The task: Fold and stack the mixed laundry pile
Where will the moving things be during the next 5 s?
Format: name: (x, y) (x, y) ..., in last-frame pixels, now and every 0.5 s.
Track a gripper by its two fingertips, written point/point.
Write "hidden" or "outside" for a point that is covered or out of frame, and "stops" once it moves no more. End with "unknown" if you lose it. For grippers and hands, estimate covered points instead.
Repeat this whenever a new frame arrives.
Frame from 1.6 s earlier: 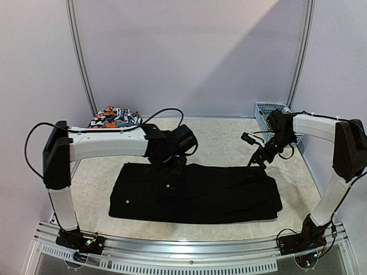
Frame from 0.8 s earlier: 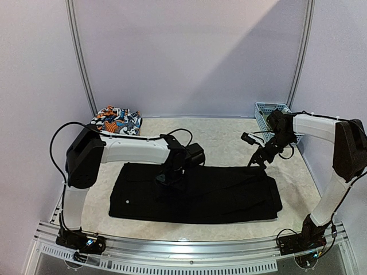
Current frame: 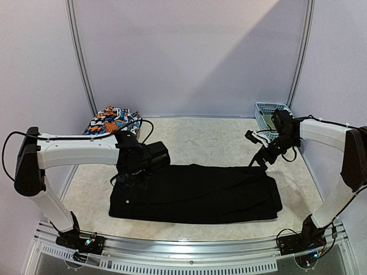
black button-up shirt: (194, 193) (194, 193) (194, 193) (194, 193) (194, 193) (197, 192) (201, 191) (201, 191) (198, 188) (189, 177) (187, 176)
robot's left gripper: (130, 183)/(140, 186) (182, 169)/(191, 172) (196, 158)/(205, 159) (201, 164)/(207, 164) (201, 161)/(207, 162) (198, 157)/(204, 158) (180, 139)/(188, 143) (163, 184)/(167, 188) (158, 190)/(162, 193) (154, 190)/(161, 196) (153, 209)/(159, 217)
robot's right gripper: (249, 168)/(257, 157) (245, 167)/(249, 161) (246, 177)/(249, 172) (248, 178)/(250, 176) (250, 177)/(250, 177) (252, 173)/(254, 174) (260, 153)/(265, 150) (249, 173)/(250, 172) (246, 169)/(247, 168) (224, 147)/(226, 143) (223, 129)/(230, 119)

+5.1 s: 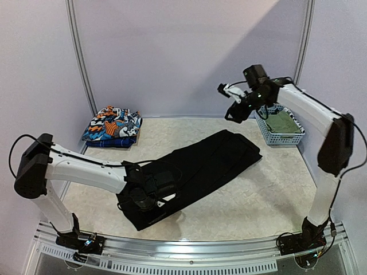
black button-up shirt: (187, 176) (190, 178) (193, 181) (186, 182) stops
robot's left gripper: (153, 212)/(159, 219) (164, 215)/(165, 215) (181, 222)/(182, 223) (203, 216)/(209, 224) (172, 195)/(182, 206) (152, 200)/(164, 201) (158, 205)/(168, 204) (166, 209)/(170, 208) (164, 203)/(164, 203) (151, 199)/(151, 199) (143, 201)/(151, 201)
robot's right gripper: (226, 120)/(233, 110) (238, 161)/(247, 156) (236, 164)/(246, 161) (217, 150)/(226, 148) (227, 153)/(240, 149) (243, 158)/(255, 148) (226, 165)/(234, 158) (213, 174)/(219, 168) (212, 176)/(218, 170) (211, 178)/(216, 172) (212, 180)/(218, 173)

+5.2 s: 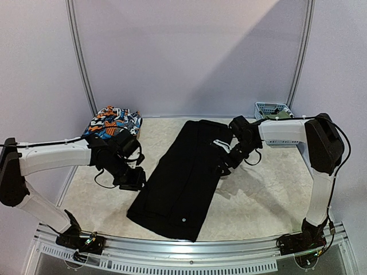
black button-up shirt: (185, 182) (185, 181) (196, 176) (202, 177) (202, 177) (202, 177) (202, 176) (202, 176) (202, 175) (202, 174) (205, 173)
robot's left gripper: (139, 190)/(148, 190) (136, 203)/(143, 202) (175, 203)/(176, 203) (158, 182)/(167, 184) (142, 141)/(162, 163) (168, 179)/(171, 204) (176, 208)/(170, 230) (182, 212)/(176, 232) (187, 209)/(183, 224) (187, 216)/(187, 216) (192, 204)/(192, 204)
robot's right gripper: (213, 176)/(221, 169) (210, 166)/(222, 161) (212, 157)/(223, 152) (237, 143)/(250, 133) (239, 175)/(243, 153) (242, 229)/(232, 205) (233, 224)/(227, 206) (231, 217)/(229, 211) (232, 216)/(231, 211) (232, 215)/(232, 213) (235, 212)/(235, 211)

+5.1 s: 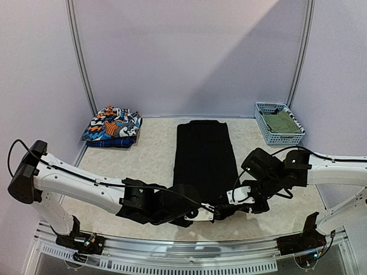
black button-up shirt: (205, 173) (207, 162) (208, 160) (208, 156) (207, 155) (207, 155) (208, 155) (208, 155) (208, 155) (209, 157) (210, 161)
robot's left gripper: (196, 204)/(196, 204) (193, 180)/(193, 180) (191, 157)/(191, 157) (189, 148)/(189, 148) (192, 144)/(192, 144) (187, 135)/(192, 145) (176, 125)/(188, 144) (187, 177)/(188, 191) (185, 176)/(187, 190) (189, 178)/(189, 185) (189, 179)/(189, 179)
robot's right gripper: (238, 209)/(238, 209) (241, 183)/(241, 182) (232, 161)/(232, 160) (228, 151)/(228, 150) (226, 149)/(226, 149) (224, 147)/(228, 141) (239, 147)/(242, 136) (236, 187)/(234, 175) (234, 186)/(232, 175) (232, 182)/(231, 178) (236, 176)/(236, 175)

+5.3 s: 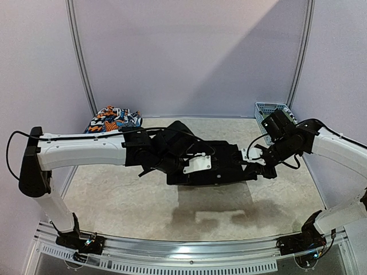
black button-up shirt: (211, 164) (214, 161) (212, 157) (212, 157) (212, 157) (212, 157) (211, 155) (213, 158) (214, 177) (213, 160) (210, 157)
robot's left gripper: (192, 172)/(192, 173) (195, 142)/(195, 143) (187, 129)/(194, 139) (189, 140)/(193, 155) (180, 145)/(192, 154) (191, 169)/(190, 186) (198, 166)/(197, 173) (196, 160)/(196, 161) (198, 166)/(198, 167) (194, 122)/(200, 131) (166, 125)/(179, 129)
robot's right gripper: (244, 175)/(244, 174) (240, 147)/(240, 146) (229, 130)/(233, 124) (236, 132)/(241, 126) (230, 156)/(234, 146) (234, 184)/(233, 167) (231, 171)/(231, 164) (232, 159)/(232, 158) (238, 171)/(238, 170) (224, 129)/(226, 121) (232, 128)/(241, 118)

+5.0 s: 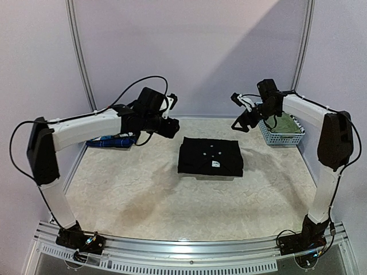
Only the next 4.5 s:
black button-up shirt: (210, 157) (210, 157) (197, 161) (188, 165) (188, 165) (188, 165) (187, 168) (184, 173) (182, 176) (182, 176)
robot's left gripper: (166, 124)/(179, 129) (182, 166)/(194, 164) (161, 166)/(173, 161) (128, 160)/(141, 153) (141, 171)/(156, 161) (156, 168)/(165, 158) (180, 153)/(181, 153) (178, 166)/(179, 166) (149, 144)/(161, 145) (141, 173)/(155, 167)
robot's right gripper: (232, 129)/(240, 119) (238, 156)/(246, 149) (226, 177)/(232, 168) (182, 173)/(185, 165) (214, 155)/(220, 149) (225, 155)/(232, 148) (233, 162)/(239, 153) (237, 166)/(241, 156) (237, 171)/(241, 161) (236, 169)/(240, 159)

